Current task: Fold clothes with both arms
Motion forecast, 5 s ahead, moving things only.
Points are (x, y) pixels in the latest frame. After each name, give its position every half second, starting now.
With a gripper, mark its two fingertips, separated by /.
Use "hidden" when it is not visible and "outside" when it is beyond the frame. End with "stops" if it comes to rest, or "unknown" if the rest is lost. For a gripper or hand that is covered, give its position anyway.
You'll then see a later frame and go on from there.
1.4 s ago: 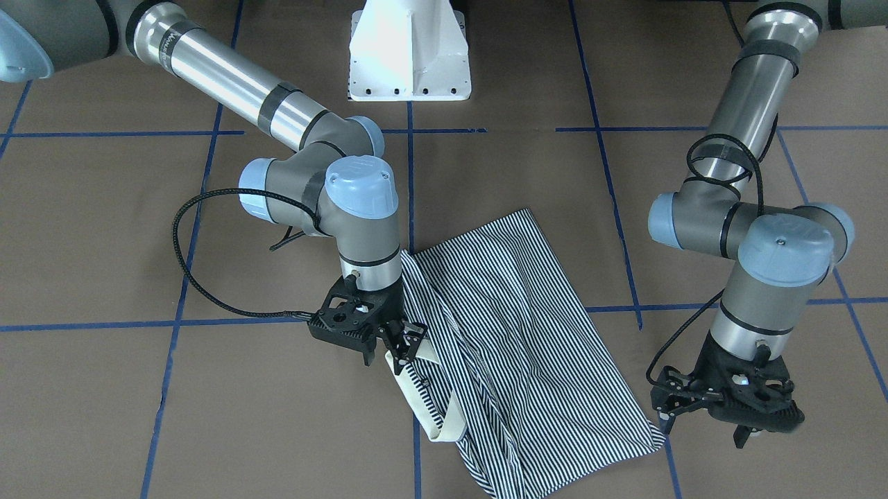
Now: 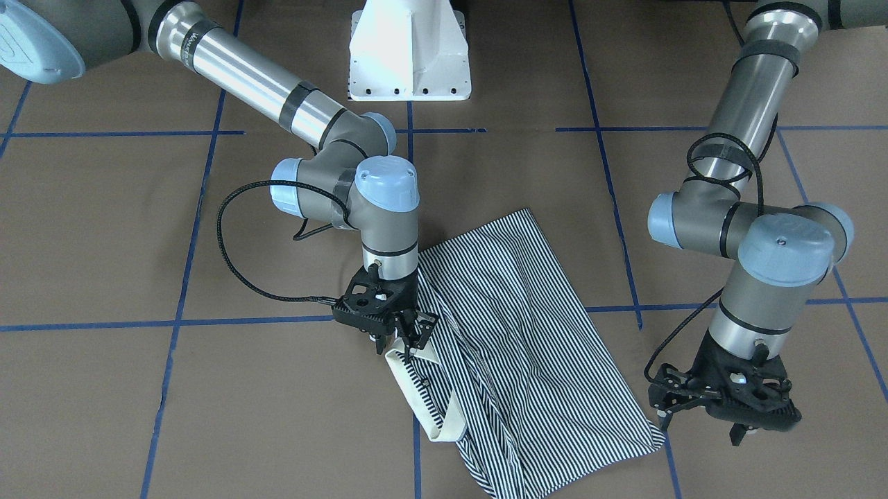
striped shirt with white collar: (516, 359) (505, 356) (494, 352) (479, 347) (432, 325) stops
robot's right gripper: (410, 360)/(384, 352) (403, 357)/(392, 354) (399, 351)/(397, 351) (361, 312)/(359, 312) (327, 278)/(325, 278) (343, 258)/(316, 256) (372, 207)/(323, 211) (382, 193)/(345, 200) (380, 196)/(350, 202) (381, 196)/(364, 200) (375, 196)/(375, 196)

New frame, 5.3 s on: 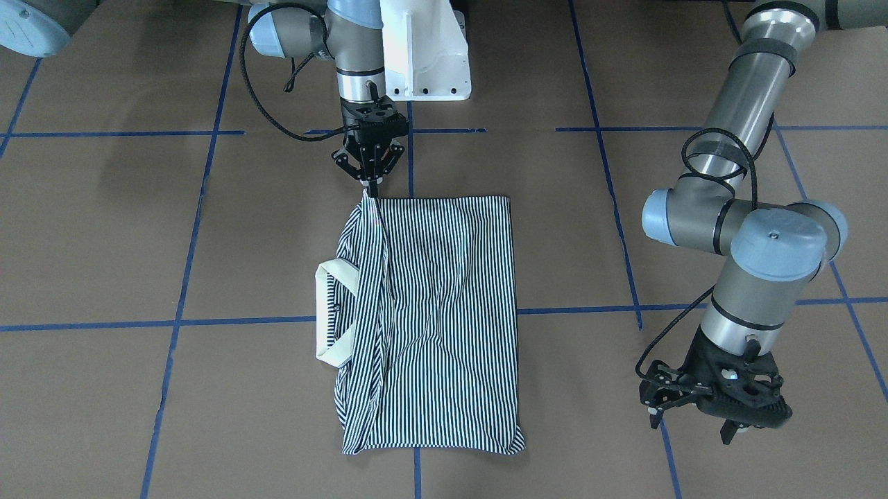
robot's left gripper: (721, 440)/(655, 425) (720, 440)/(654, 425) (718, 439)/(653, 424) (700, 429)/(636, 413) (614, 352)/(561, 336) (538, 238)/(497, 228) (497, 197)/(471, 195) (493, 194)/(470, 193) stops
robot's right gripper: (374, 196)/(374, 196) (339, 199)/(339, 199) (334, 192)/(321, 193) (353, 180)/(307, 187) (364, 173)/(317, 181) (350, 187)/(307, 188) (341, 195)/(299, 193) stops

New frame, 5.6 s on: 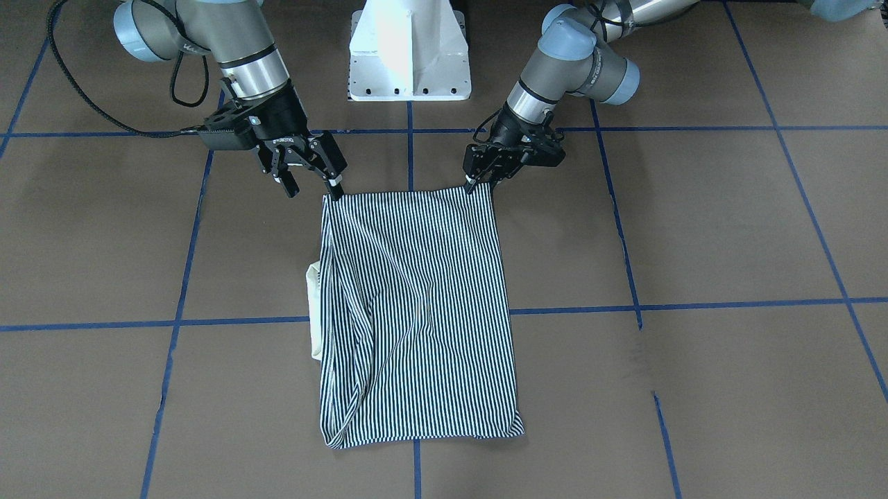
robot's right gripper: (338, 199)/(297, 196) (338, 199)/(298, 196) (337, 202)/(298, 198) (341, 202)/(310, 192) (366, 208)/(339, 195) (370, 218)/(344, 202) (369, 216)/(343, 200) (369, 214)/(345, 198) (367, 214)/(347, 201) (365, 213)/(354, 205) (361, 210)/(360, 209)

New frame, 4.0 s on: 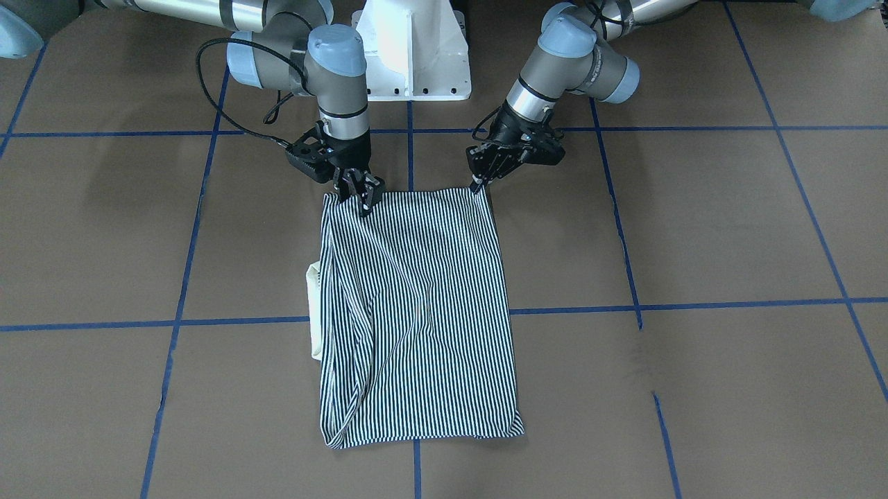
striped shirt with white collar: (416, 316) (416, 316) (416, 316) (416, 291) (416, 254) (418, 245) (419, 275) (420, 283) stops
robot's left gripper: (474, 193)/(473, 193) (474, 193)/(473, 193) (473, 192)/(472, 192) (464, 146)/(463, 146) (469, 98)/(468, 98) (478, 157)/(477, 157) (493, 223)/(492, 223) (501, 286)/(500, 286) (507, 299)/(505, 299) (528, 300)/(500, 301) (572, 306)/(521, 297)
robot's right gripper: (367, 215)/(348, 201) (364, 213)/(355, 206) (361, 209)/(360, 209) (362, 179)/(361, 178) (352, 129)/(350, 129) (352, 171)/(351, 170) (367, 251)/(365, 250) (371, 304)/(370, 303) (375, 322)/(374, 320) (382, 326)/(371, 319) (424, 309)/(378, 293)

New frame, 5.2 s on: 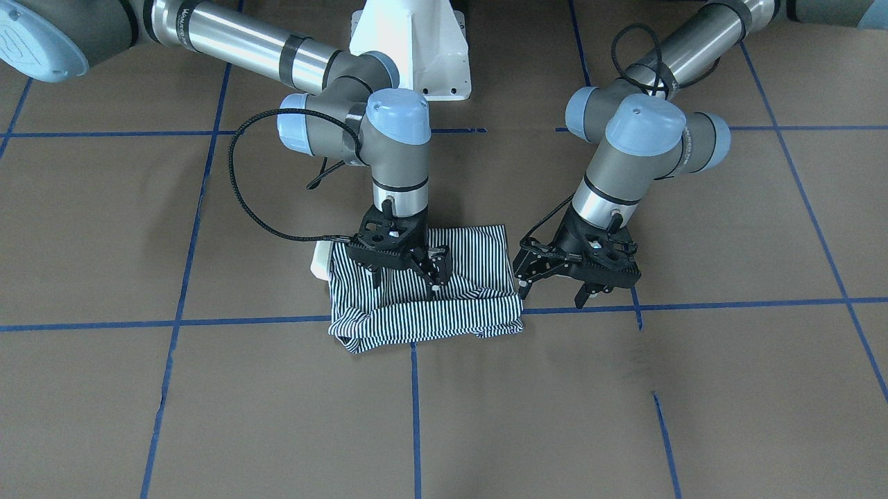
robot's left gripper: (575, 306)/(523, 297) (575, 306)/(523, 297) (574, 305)/(523, 297) (574, 305)/(522, 297) (542, 294)/(492, 289) (520, 291)/(471, 288) (523, 305)/(474, 304) (557, 351)/(506, 354) (600, 385)/(544, 384) (621, 396)/(563, 385) (626, 392)/(569, 377)
robot's right gripper: (429, 299)/(380, 287) (420, 302)/(370, 296) (400, 335)/(349, 326) (379, 391)/(323, 376) (366, 400)/(307, 385) (358, 394)/(298, 380) (356, 394)/(297, 380) (356, 394)/(297, 380) (370, 380)/(311, 368) (394, 308)/(337, 301) (386, 263)/(335, 260)

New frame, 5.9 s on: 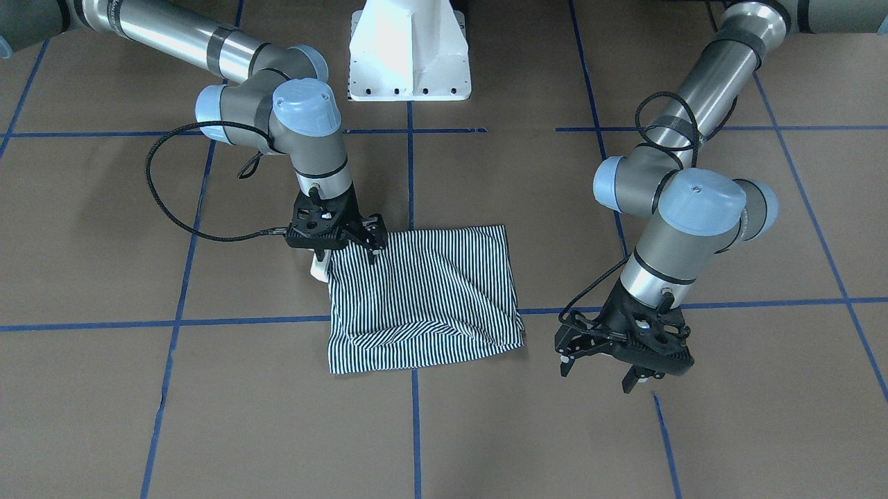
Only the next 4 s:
robot's left gripper: (622, 389)/(565, 373) (626, 385)/(569, 369) (657, 359)/(601, 342) (828, 350)/(762, 326) outside/(876, 268) outside outside stops
robot's right gripper: (373, 261)/(326, 259) (373, 264)/(325, 262) (293, 282)/(235, 284) (50, 294)/outside outside outside outside outside outside

